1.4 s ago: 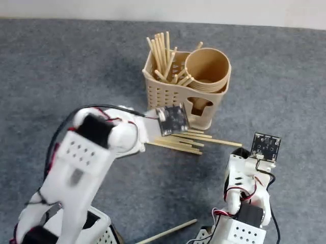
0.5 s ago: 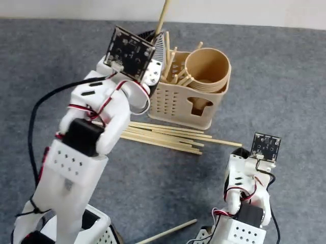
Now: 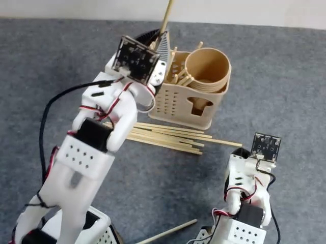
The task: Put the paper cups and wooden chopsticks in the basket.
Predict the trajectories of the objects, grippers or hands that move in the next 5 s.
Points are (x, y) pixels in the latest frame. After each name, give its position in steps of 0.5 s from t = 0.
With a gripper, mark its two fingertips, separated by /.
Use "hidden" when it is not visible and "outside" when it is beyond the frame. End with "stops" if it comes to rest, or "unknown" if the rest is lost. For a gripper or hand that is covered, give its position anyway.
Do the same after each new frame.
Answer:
wooden chopstick: (162, 29) (165, 50) (167, 70) (168, 78) stops
wooden chopstick: (152, 238) (152, 238) (152, 238) (152, 238) (152, 238) (152, 238) (152, 238) (152, 238) (152, 238) (152, 236) (155, 222)
left gripper: (159, 30)/(166, 32) (146, 38)/(158, 39) (134, 47)/(150, 46) (107, 64)/(126, 65) (92, 97)/(110, 97) (94, 121)/(110, 122) (94, 135)/(107, 136) (90, 148)/(102, 149) (85, 161)/(96, 162) (85, 164)/(95, 165) (85, 165)/(95, 166)
right gripper: (239, 148)/(243, 149) (239, 148)/(243, 149) (239, 148)/(243, 149) (239, 148)/(243, 149) (239, 148)/(243, 149) (239, 148)/(243, 149) (231, 145)/(235, 145) (216, 139)/(221, 138) (202, 132)/(207, 132) (190, 142)/(195, 140) (181, 147)/(186, 145)

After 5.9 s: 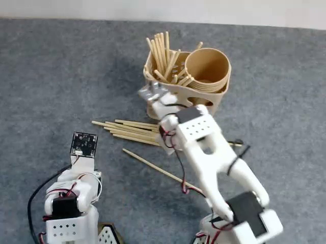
wooden chopstick: (136, 132) (135, 134) (134, 137) (137, 138) (137, 138) (140, 139) (143, 139) (143, 106) (143, 64) (163, 40) (171, 58)
wooden chopstick: (148, 137) (147, 139) (145, 142) (145, 145) (144, 147) (144, 149) stops
wooden chopstick: (154, 141) (154, 143) (152, 146) (152, 150) (151, 152) (151, 154) stops
wooden chopstick: (157, 144) (156, 147) (155, 154) (155, 154) (154, 155) (154, 157) stops
wooden chopstick: (149, 132) (147, 131) (143, 129) stops
right gripper: (169, 143)/(175, 139) (160, 144)/(167, 138) (155, 143)/(162, 136) (154, 145)/(161, 138) (152, 145)/(155, 141) (154, 148)/(157, 145) (156, 151)/(159, 148) (154, 131)/(158, 129) (152, 104)/(158, 103) (162, 62)/(168, 62) (170, 47)/(180, 45)

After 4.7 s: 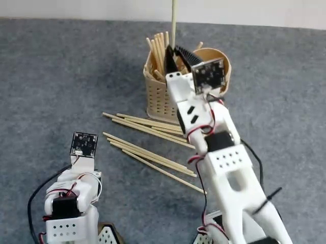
wooden chopstick: (174, 32) (169, 76) stops
wooden chopstick: (145, 151) (145, 151) (145, 151) (145, 151) (145, 151) (145, 151) (145, 150) (150, 150) (155, 144) (149, 110) (144, 75)
right gripper: (170, 46)/(176, 47) (170, 48)/(182, 44) (175, 57)/(189, 52) (154, 110)/(169, 103) (147, 147)/(159, 138) (148, 158)/(157, 149) (150, 155)/(155, 149) (152, 153)/(156, 150) (154, 147)/(157, 143) (150, 119)/(155, 116) (147, 89)/(153, 88)

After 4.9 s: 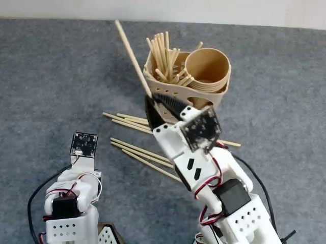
wooden chopstick: (144, 82) (155, 46) (166, 33) (165, 36) (147, 58) (129, 117) (131, 133) stops
right gripper: (147, 96)/(153, 95) (158, 62)/(165, 60) (167, 47)/(173, 46) (168, 49)/(177, 47) (173, 51)/(184, 47) (159, 77)/(172, 71) (146, 128)/(159, 121) (139, 137)/(151, 132) (132, 134)/(144, 132) (128, 130)/(141, 128) (127, 132)/(140, 129)

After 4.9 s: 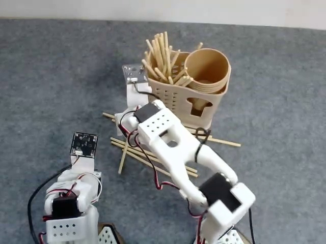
wooden chopstick: (130, 133) (130, 133) (130, 132) (130, 130) (131, 128) (134, 116) (145, 75) (171, 31) (171, 51) (161, 89) (159, 90)
right gripper: (128, 131)/(141, 129) (124, 136)/(137, 132) (126, 142)/(135, 139) (128, 139)/(133, 138) (131, 136)/(135, 135) (137, 131)/(142, 130) (141, 93)/(149, 92) (163, 41)/(172, 42) (171, 28)/(184, 26) (167, 39)/(186, 33) (155, 76)/(172, 68)

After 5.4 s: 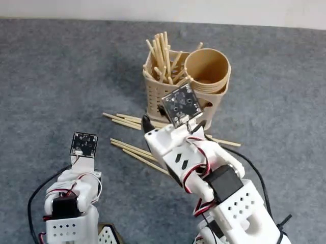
wooden chopstick: (154, 155) (154, 155) (154, 155) (155, 156) (158, 161) (159, 162) (157, 161) (154, 143) (154, 107) (164, 43) (166, 27)
wooden chopstick: (154, 159) (154, 159) (154, 159) (155, 160) (156, 165) (156, 168) stops
right gripper: (145, 116)/(161, 107) (149, 152)/(163, 145) (148, 156)/(160, 148) (147, 156)/(156, 148) (149, 160)/(154, 153) (150, 160)/(153, 157) (152, 159)/(156, 156) (152, 145)/(157, 142) (153, 110)/(159, 107) (160, 50)/(168, 50) (162, 32)/(169, 32)

